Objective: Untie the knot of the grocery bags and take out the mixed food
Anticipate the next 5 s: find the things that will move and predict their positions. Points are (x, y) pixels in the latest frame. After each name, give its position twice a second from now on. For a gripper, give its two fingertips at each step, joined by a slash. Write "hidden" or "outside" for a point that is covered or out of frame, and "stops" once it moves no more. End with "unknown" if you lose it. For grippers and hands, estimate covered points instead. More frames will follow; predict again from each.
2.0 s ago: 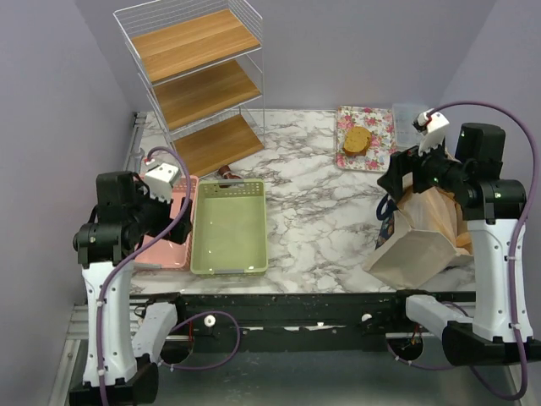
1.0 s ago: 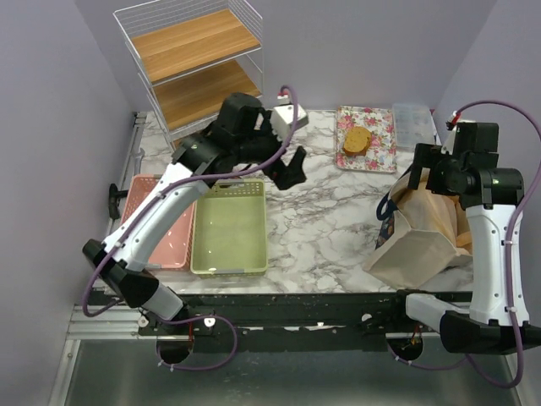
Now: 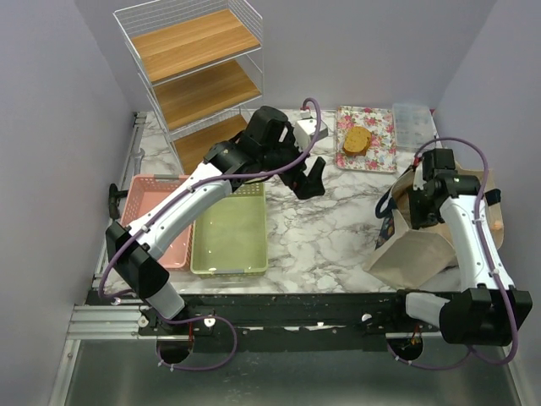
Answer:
translucent orange plastic bag: (435, 218) (440, 200) (434, 125) (366, 122) (320, 209) (309, 229) stops
beige canvas tote bag: (431, 223) (431, 223) (431, 223) (431, 223) (431, 223) (432, 223) (438, 221) (457, 218) (475, 212) (472, 213) (470, 213)
yellow snack packet: hidden (427, 211) (427, 211) (427, 211) (427, 211) (427, 210) (431, 208) (442, 205) (458, 200) hidden hidden
robot's left gripper: (307, 169)/(324, 191) (300, 164)/(319, 186) (279, 162)/(300, 181) (239, 171)/(262, 187) (211, 182)/(237, 199) (211, 187)/(236, 205) (214, 190)/(238, 210) (218, 191)/(240, 211) (225, 191)/(245, 213) (320, 169)/(324, 197) (331, 206)/(332, 226)
robot's right gripper: (417, 227)/(418, 226) (447, 180)/(448, 180) (459, 110)/(460, 110) (344, 118)/(344, 118) (326, 205)/(326, 205) (322, 225)/(330, 203) (369, 259)/(371, 242) (404, 270)/(411, 243) (427, 258)/(438, 235) (394, 215)/(414, 202) (396, 212)/(423, 204)

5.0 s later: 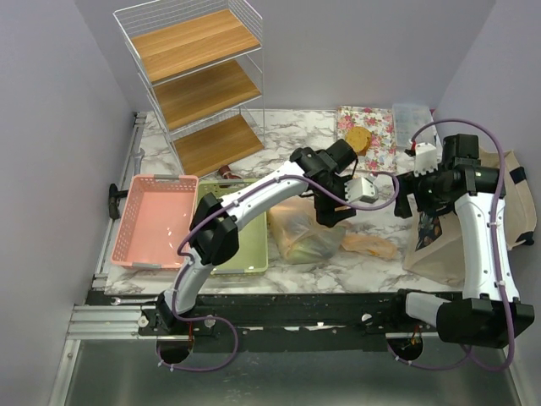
translucent orange plastic bag: (309, 229) (317, 227) (312, 224) (310, 219) (319, 210) (329, 204) (325, 220) (328, 215) (336, 218) (333, 220) (325, 227)
robot's left gripper: (331, 208)/(332, 227) (344, 205)/(344, 205) (319, 230)/(319, 231) (327, 223)/(327, 223) (330, 207)/(330, 208) (326, 193)/(327, 196) (288, 209)/(289, 235) (291, 213)/(292, 238) (327, 190)/(319, 213) (328, 224)/(327, 225) (324, 220)/(324, 220)
robot's right gripper: (396, 212)/(423, 204) (395, 204)/(421, 200) (382, 197)/(402, 192) (370, 229)/(384, 222) (362, 240)/(370, 230) (367, 205)/(367, 205) (351, 250)/(351, 250) (346, 228)/(353, 206) (349, 212)/(368, 191) (353, 199)/(377, 180) (352, 194)/(373, 174)

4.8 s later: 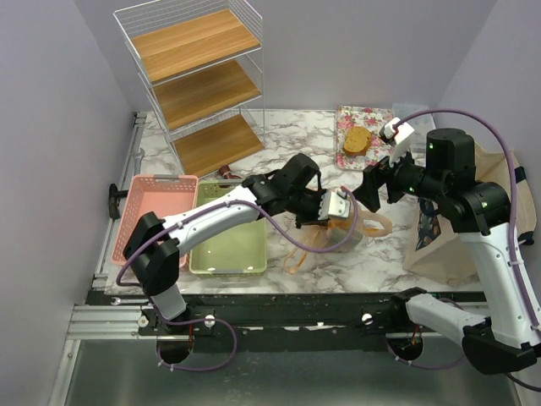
translucent orange plastic bag: (331, 227) (318, 227) (311, 226) (310, 228) (311, 229) (312, 229) (315, 228) (322, 227) (323, 227) (320, 225) (319, 223)
robot's left gripper: (327, 225)/(327, 225) (319, 208)/(319, 209) (319, 209)/(319, 209) (318, 222)/(318, 222) (319, 218)/(319, 218) (306, 194)/(307, 224) (322, 215)/(321, 222) (296, 221)/(296, 221) (315, 202)/(313, 227) (321, 217)/(321, 218) (297, 214)/(297, 215)
robot's right gripper: (352, 193)/(375, 173) (354, 201)/(374, 182) (344, 223)/(352, 214) (332, 225)/(339, 211) (331, 229)/(331, 227) (336, 224)/(336, 224) (336, 222)/(337, 221) (347, 215)/(347, 214) (338, 211)/(338, 211) (340, 210)/(340, 210) (354, 204)/(354, 204)

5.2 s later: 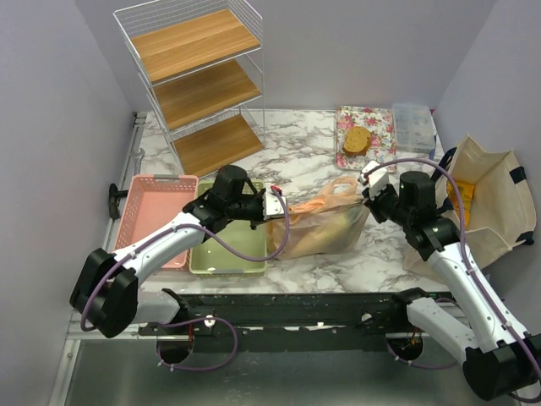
robot's left gripper: (284, 215)/(284, 215) (297, 222)/(297, 223) (300, 229)/(300, 229) (300, 231)/(300, 232) (284, 225)/(284, 226) (305, 204)/(308, 226) (293, 202)/(293, 202) (276, 201)/(279, 212) (318, 205)/(320, 222) (292, 206)/(292, 207) (281, 212)/(281, 212)
robot's right gripper: (366, 199)/(366, 199) (355, 206)/(371, 187) (345, 216)/(355, 197) (336, 217)/(341, 207) (358, 194)/(358, 193) (354, 193)/(354, 193) (363, 184)/(364, 184) (370, 188)/(370, 188) (363, 194)/(363, 194) (380, 187)/(380, 187) (351, 209)/(373, 187)

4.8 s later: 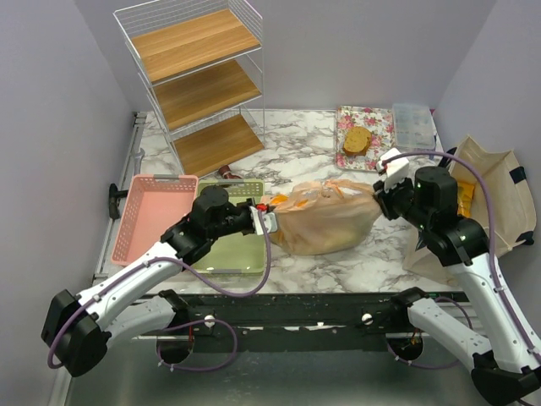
translucent orange plastic bag: (324, 217) (325, 223) (325, 224) (322, 221) (321, 221) (320, 220) (318, 222) (318, 233) (321, 237) (323, 235) (323, 231)
golden baguette: hidden hidden hidden (309, 209) (309, 209) (312, 211) (314, 213) (306, 220) (301, 224) stops
red chili pepper: hidden hidden hidden hidden hidden hidden (325, 225) (325, 230) (331, 235) stops
green fruit: hidden hidden hidden (333, 213) (333, 213) (334, 215) (343, 216) (343, 224) stops
robot's left gripper: (275, 209)/(275, 209) (285, 212)/(285, 213) (267, 234)/(267, 235) (283, 189)/(284, 198) (324, 208)/(324, 209) (266, 221)/(269, 243) (276, 192)/(279, 222) (269, 230)/(263, 261) (311, 237)/(310, 243) (325, 213)/(326, 231) (336, 199)/(340, 219)
robot's right gripper: (374, 195)/(381, 190) (337, 204)/(355, 183) (354, 176)/(354, 175) (354, 181)/(354, 181) (353, 179)/(353, 179) (372, 175)/(372, 175) (388, 152)/(389, 152) (373, 227)/(373, 227) (379, 218)/(379, 217) (382, 205)/(384, 203) (380, 197)/(383, 195)

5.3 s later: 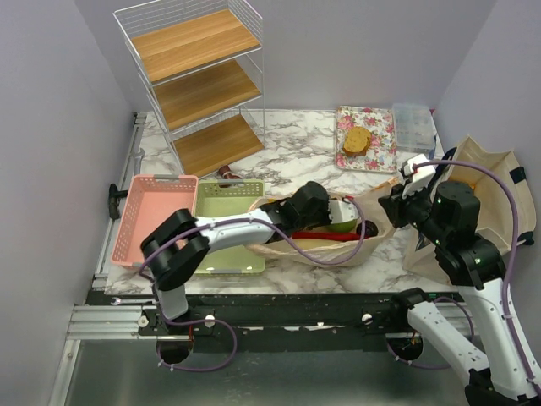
translucent orange plastic bag: (323, 228) (319, 235) (321, 244) (331, 257) stops
golden baguette: (301, 220) (311, 214) (323, 201) (328, 167) (331, 137) (335, 133) (339, 131) (347, 122) (369, 106) (384, 119) (384, 129)
red chili pepper: (327, 236) (327, 241) (325, 245) stops
white radish: (325, 249) (322, 255) (321, 260) stops
green fruit: (341, 223) (333, 226) (329, 229) (329, 234) stops
robot's left gripper: (328, 210)/(328, 211) (333, 221)/(333, 223) (339, 183)/(340, 185) (328, 138)/(329, 139) (327, 102)/(328, 102) (329, 98)/(330, 97) (330, 99)/(331, 99) (305, 101)/(332, 97) (276, 119)/(307, 133) (253, 132)/(282, 149) (245, 140)/(273, 153)
robot's right gripper: (379, 197)/(381, 196) (366, 196)/(374, 191) (367, 169)/(398, 150) (358, 164)/(383, 142) (340, 154)/(361, 137) (339, 152)/(359, 135) (338, 154)/(356, 141) (351, 141)/(351, 141) (367, 116)/(367, 116) (381, 130)/(382, 130) (386, 134)/(386, 134)

